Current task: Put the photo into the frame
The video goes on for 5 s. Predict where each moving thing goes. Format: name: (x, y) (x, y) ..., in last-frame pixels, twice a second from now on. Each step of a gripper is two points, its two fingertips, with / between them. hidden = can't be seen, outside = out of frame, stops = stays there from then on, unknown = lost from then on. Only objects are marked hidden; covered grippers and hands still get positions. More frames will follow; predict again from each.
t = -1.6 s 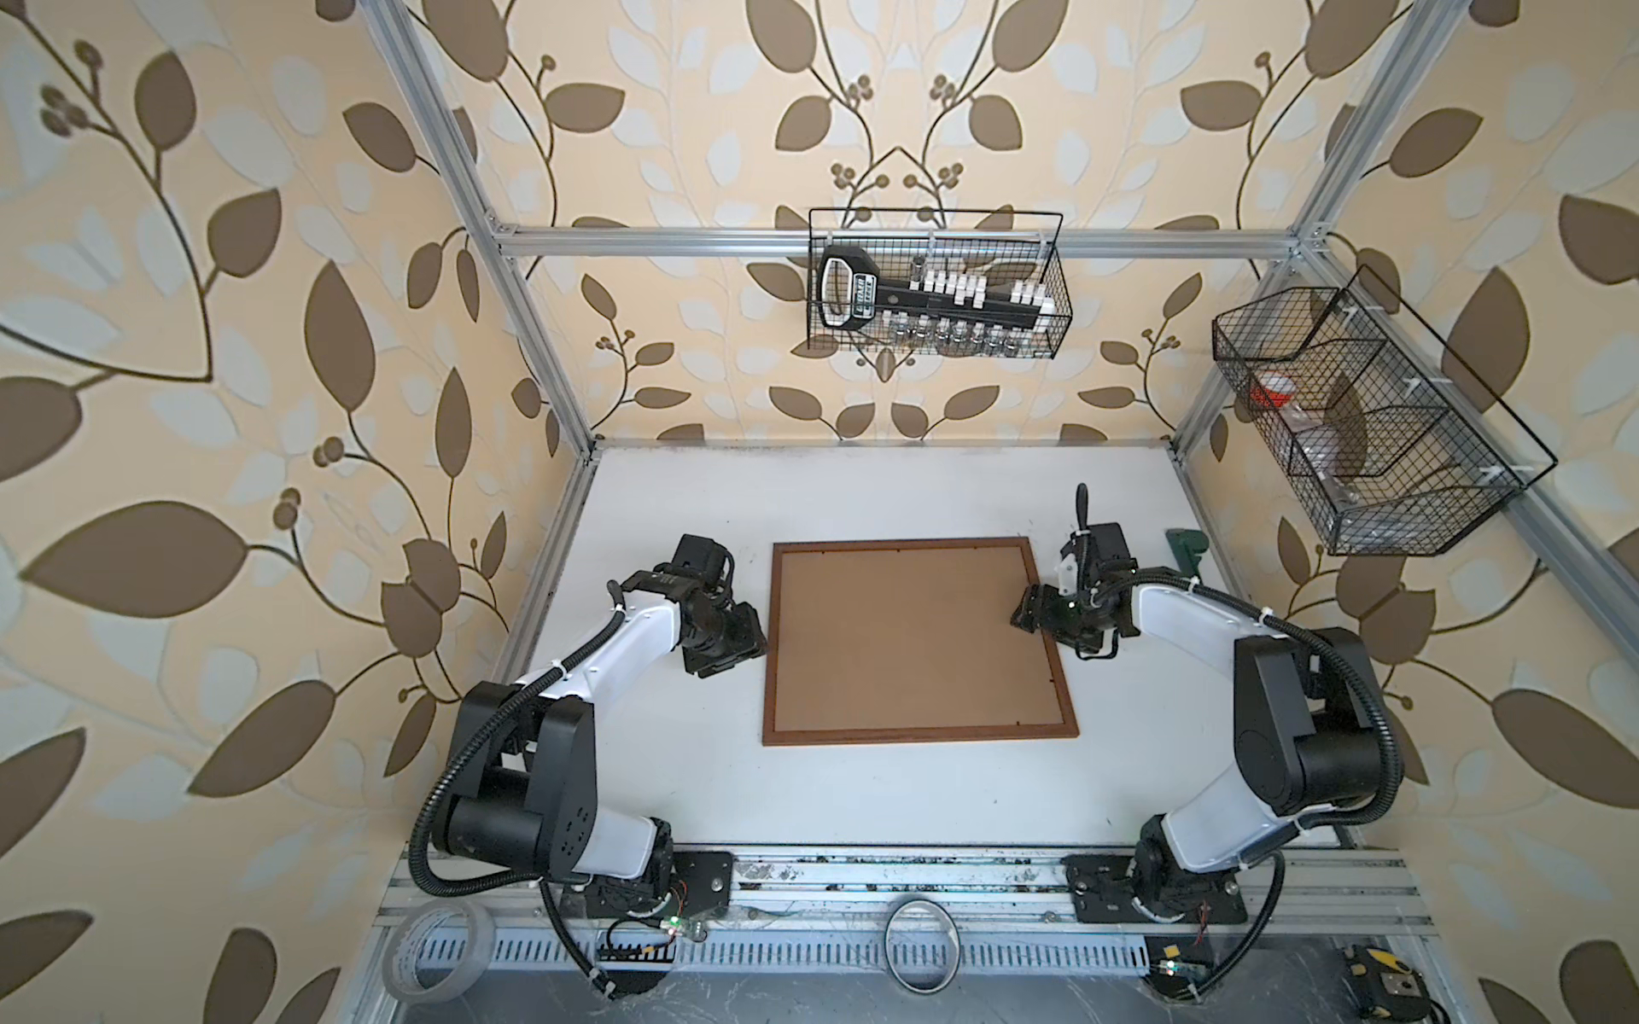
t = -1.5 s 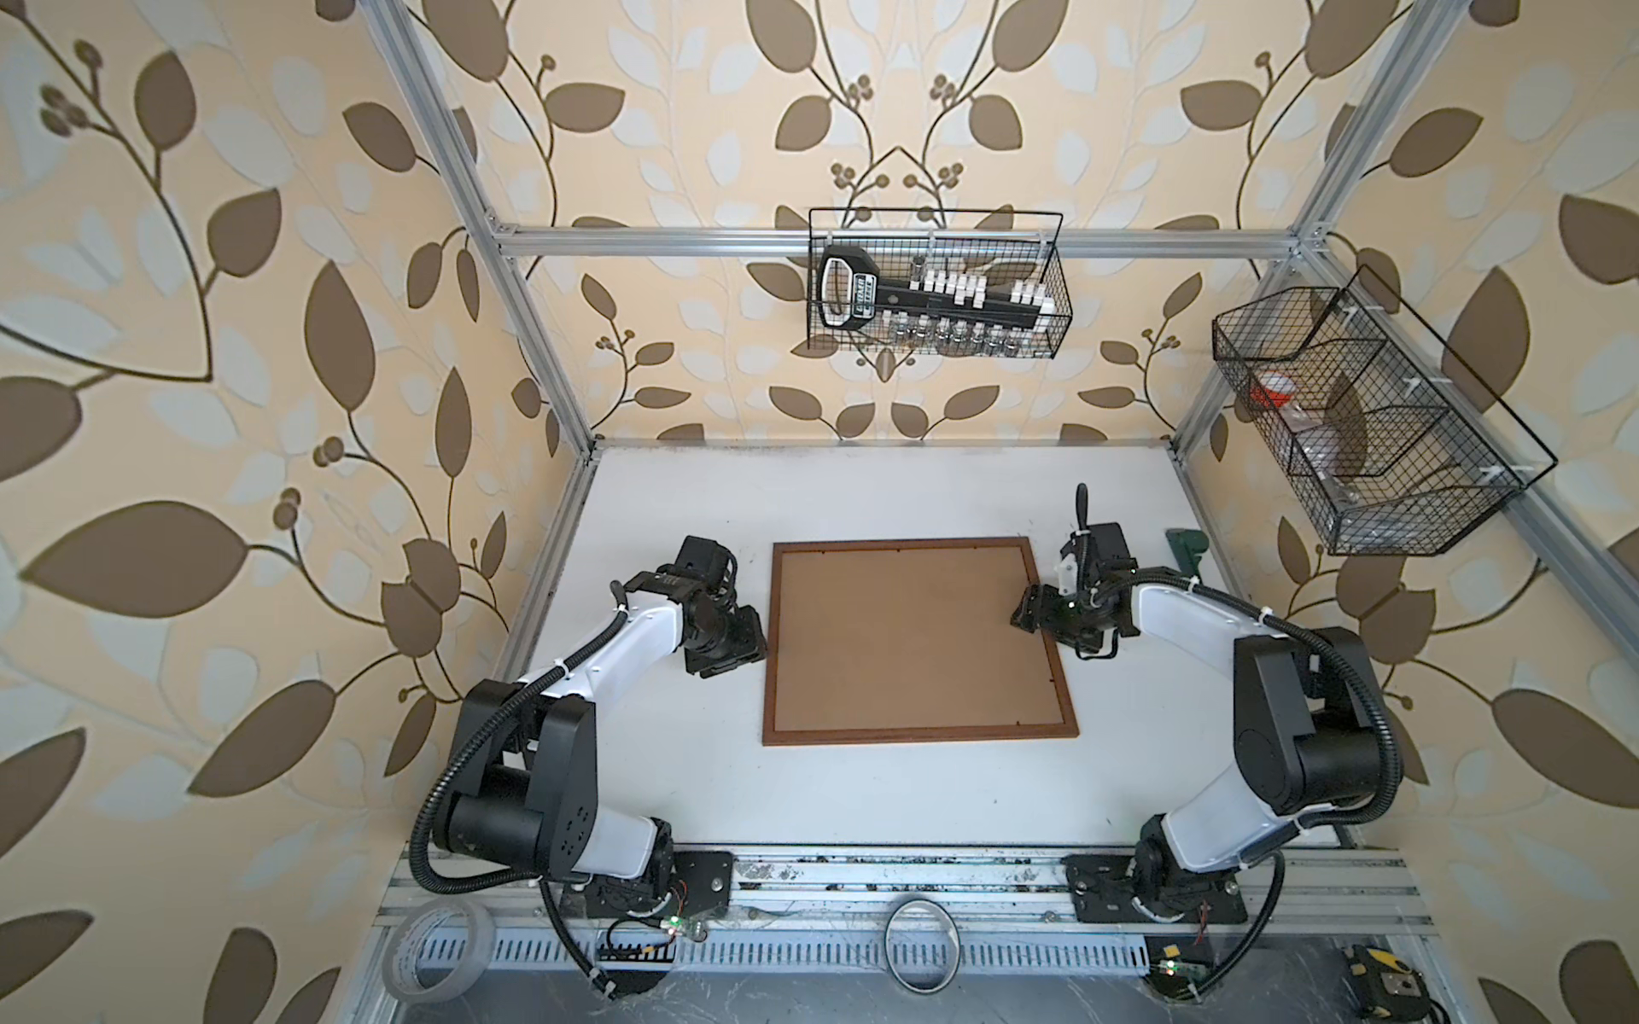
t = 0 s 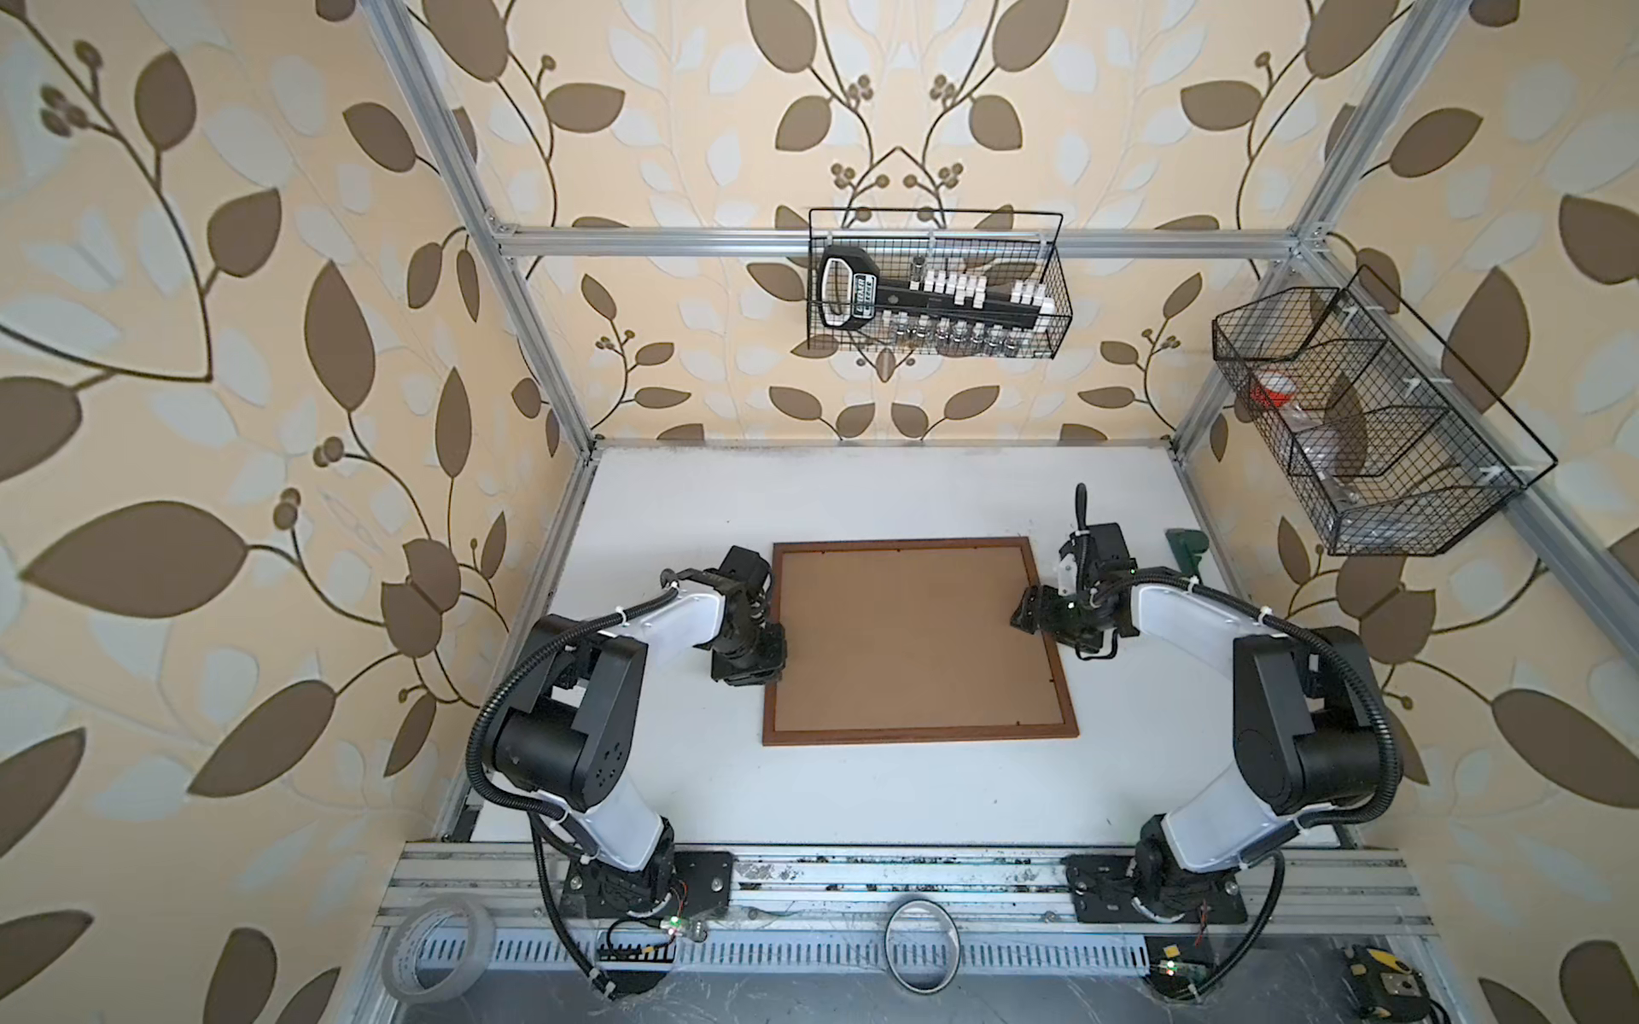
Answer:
wooden picture frame with landscape photo: (912, 637) (912, 637) (912, 637) (905, 631) (897, 613) (888, 562) (882, 543) stops
left gripper: (779, 676)/(781, 658) (791, 659)/(791, 642) (782, 690)/(778, 668) (781, 681)/(773, 660) (778, 645)/(770, 626) (753, 563)/(755, 540) (741, 527)/(741, 502) (731, 506)/(731, 483) (724, 501)/(724, 478) (722, 498)/(721, 476) (731, 475)/(729, 455)
right gripper: (1012, 625)/(1019, 607) (1012, 625)/(1019, 607) (1040, 664)/(1048, 644) (1026, 672)/(1035, 653) (1006, 654)/(1014, 637) (1017, 579)/(1011, 564) (1018, 534)/(1009, 519) (1025, 504)/(1014, 489) (1039, 479)/(1024, 458) stops

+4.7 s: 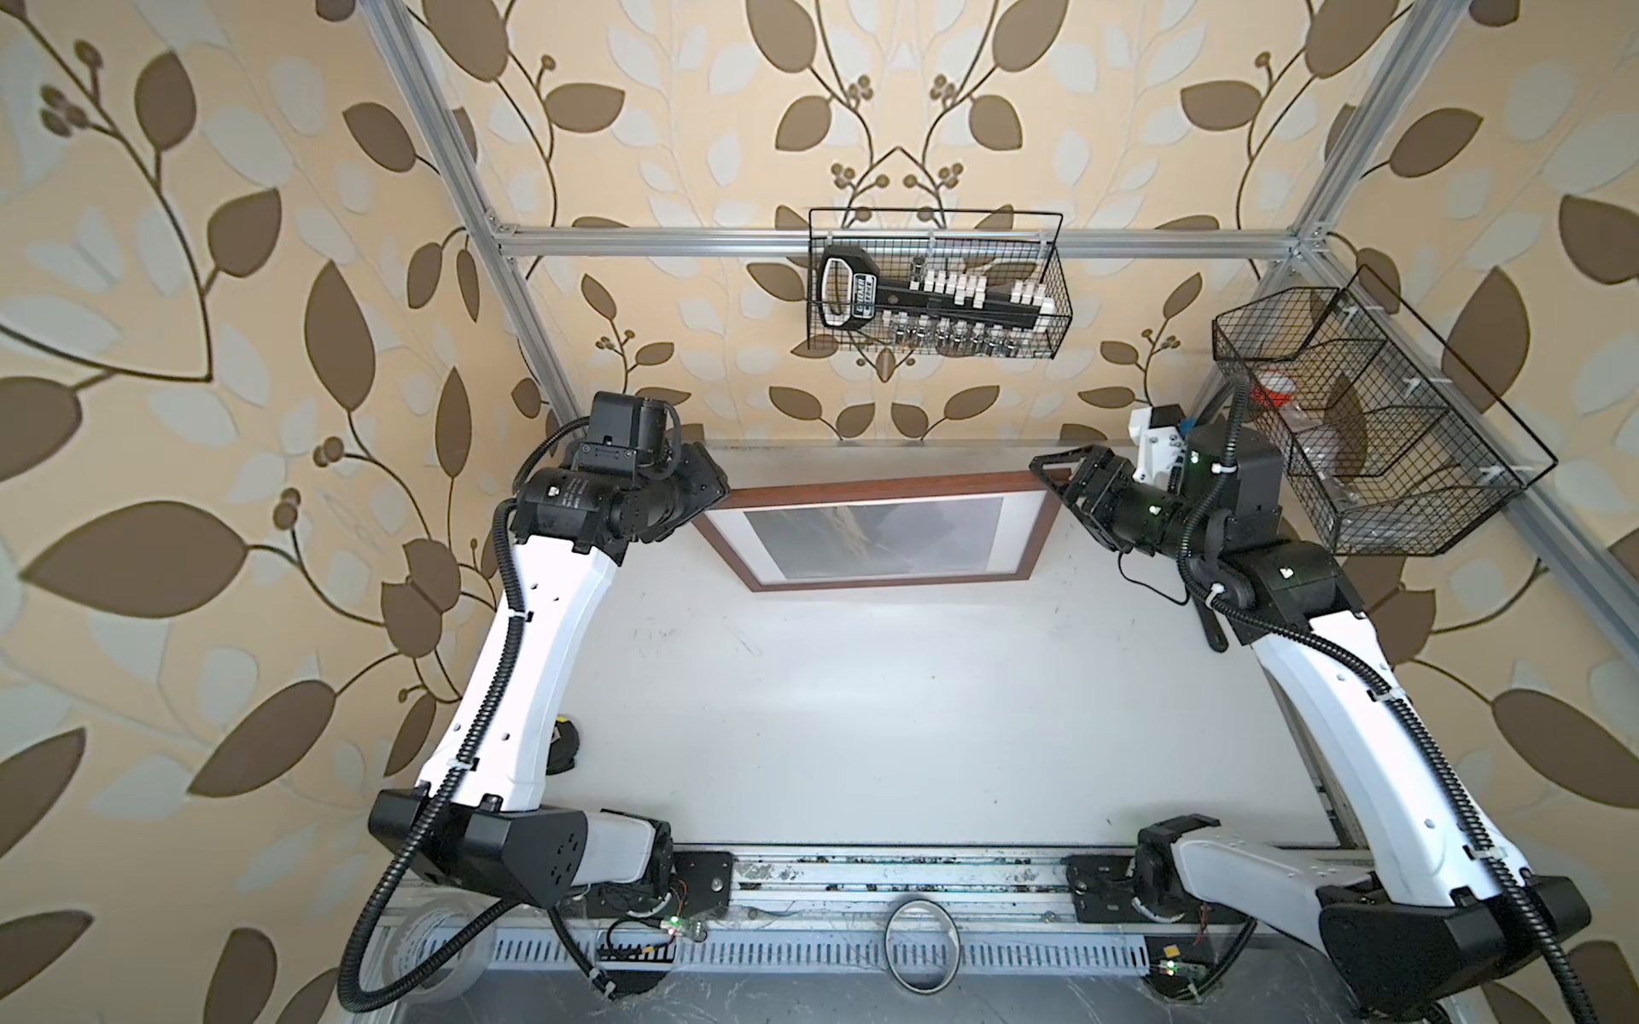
wooden picture frame with landscape photo: (884, 532) (878, 532) (876, 525) (882, 526) (907, 535) (915, 562) (906, 613) (898, 617) (899, 625) stops
left gripper: (722, 497)/(720, 476) (738, 461)/(735, 440) (745, 435)/(737, 417) (745, 439)/(741, 419) (769, 448)/(769, 428) (779, 474)/(779, 457) (766, 523)/(769, 509) (752, 537)/(760, 523) (738, 563)/(758, 543) (758, 556)/(779, 532) (817, 525)/(815, 502)
right gripper: (1047, 481)/(1032, 461) (1045, 476)/(1029, 456) (1039, 467)/(1024, 449) (1037, 480)/(1022, 462) (1046, 514)/(1033, 493) (1037, 543)/(1024, 524) (1020, 551)/(1008, 536) (998, 543)/(988, 528) (981, 528)/(972, 514) (990, 569)/(984, 552) (1003, 677)/(999, 657)

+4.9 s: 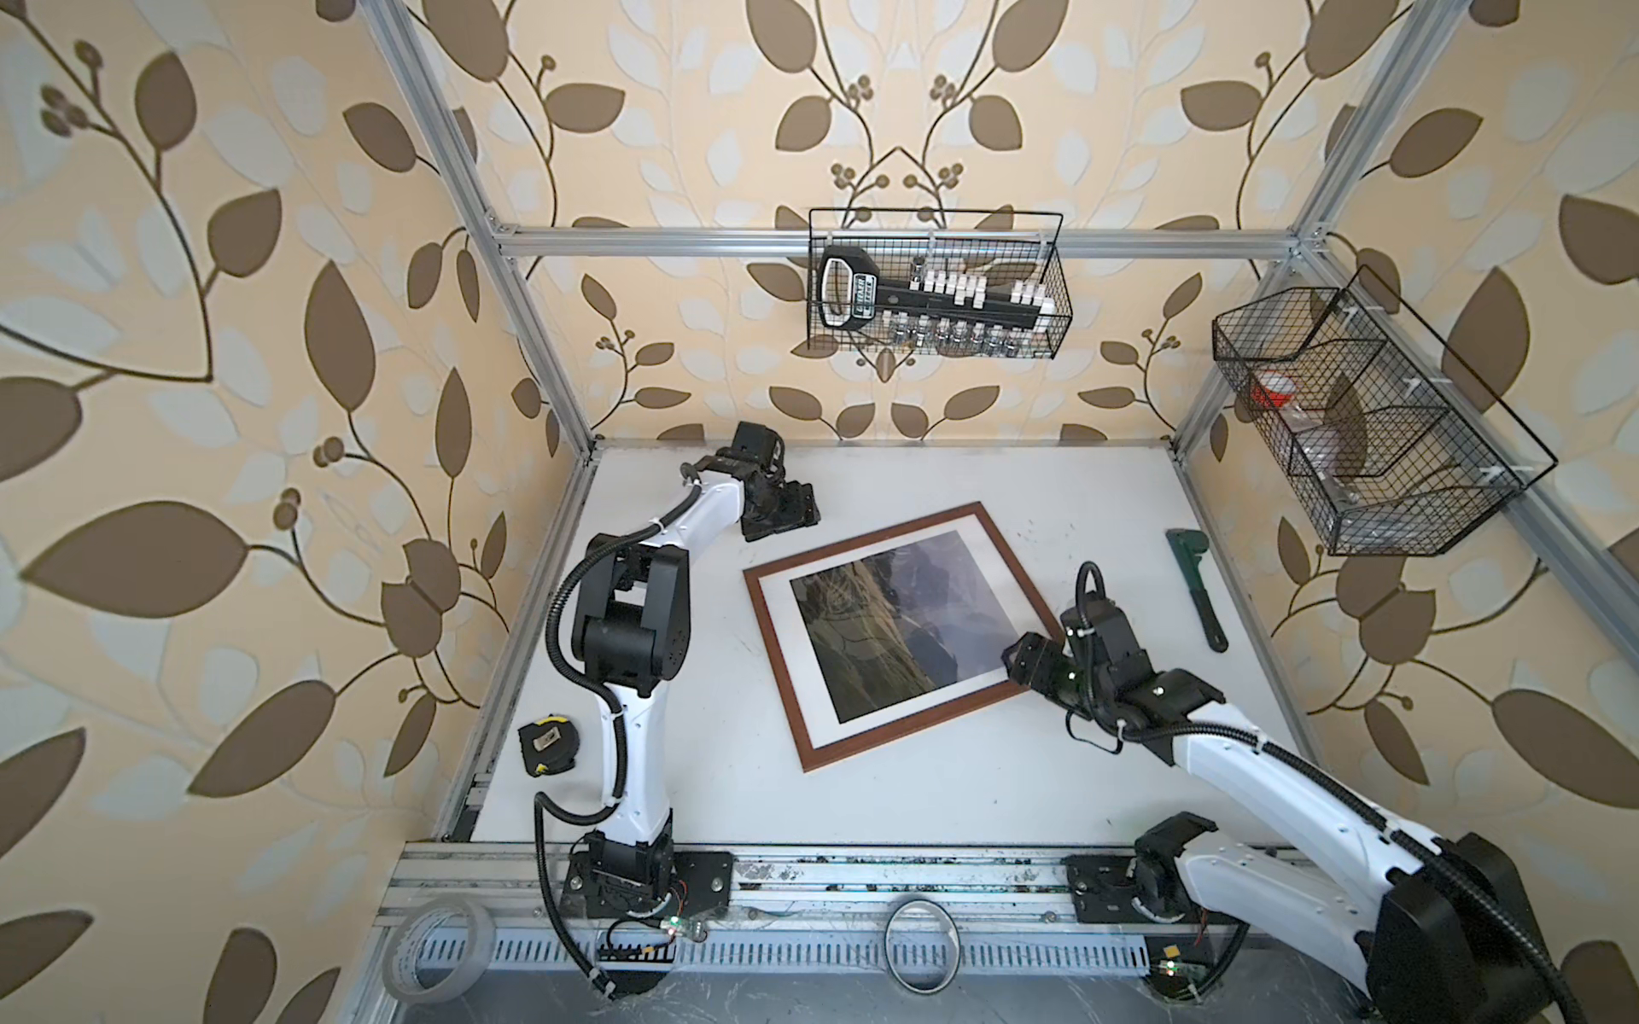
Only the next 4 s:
wooden picture frame with landscape photo: (907, 630) (907, 630) (878, 609) (887, 612) (901, 622) stops
left gripper: (814, 522)/(812, 499) (830, 538)/(827, 515) (791, 571)/(789, 548) (797, 628)/(799, 610) (783, 639)/(782, 618) (717, 634)/(709, 601) (704, 628)/(697, 598) stops
right gripper: (1009, 673)/(1007, 653) (981, 691)/(971, 673) (963, 594)/(971, 579) (951, 558)/(957, 542) (977, 578)/(985, 559) (1037, 629)/(1040, 595) (1061, 639)/(1069, 599) stops

